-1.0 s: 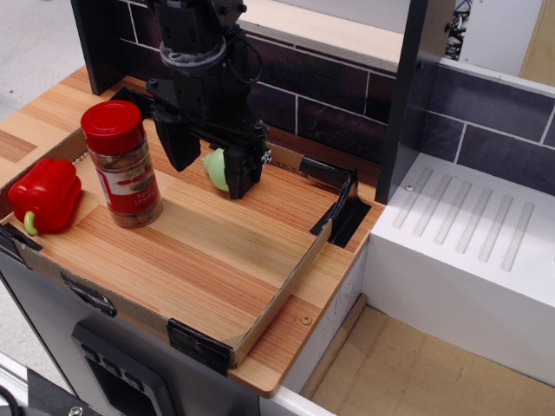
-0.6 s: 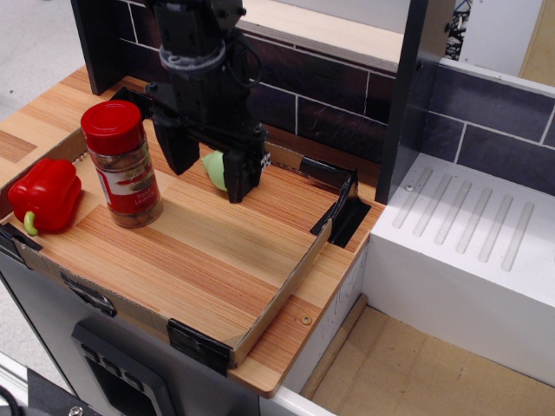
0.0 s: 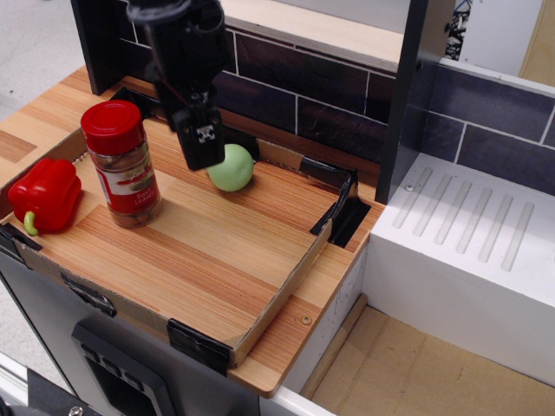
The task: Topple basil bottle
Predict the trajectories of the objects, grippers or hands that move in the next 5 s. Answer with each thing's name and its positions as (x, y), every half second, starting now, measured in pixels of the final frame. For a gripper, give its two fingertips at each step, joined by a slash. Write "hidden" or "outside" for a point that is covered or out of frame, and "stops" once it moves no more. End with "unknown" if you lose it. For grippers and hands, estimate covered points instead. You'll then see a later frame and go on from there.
basil bottle with red cap: (124, 166) (123, 166) (122, 166) (118, 161) (114, 159) (115, 167) (129, 172) (147, 183) (165, 195) (189, 220) (193, 219)
black robot gripper: (179, 128)/(206, 166) (156, 120)/(162, 154) (133, 111)/(117, 143) (125, 105)/(108, 138) (117, 104)/(99, 137) (116, 116)/(97, 152) (139, 131)/(118, 166) (182, 165)/(164, 200) (225, 198)/(211, 234) (258, 217)/(247, 254) (252, 208)/(245, 244)

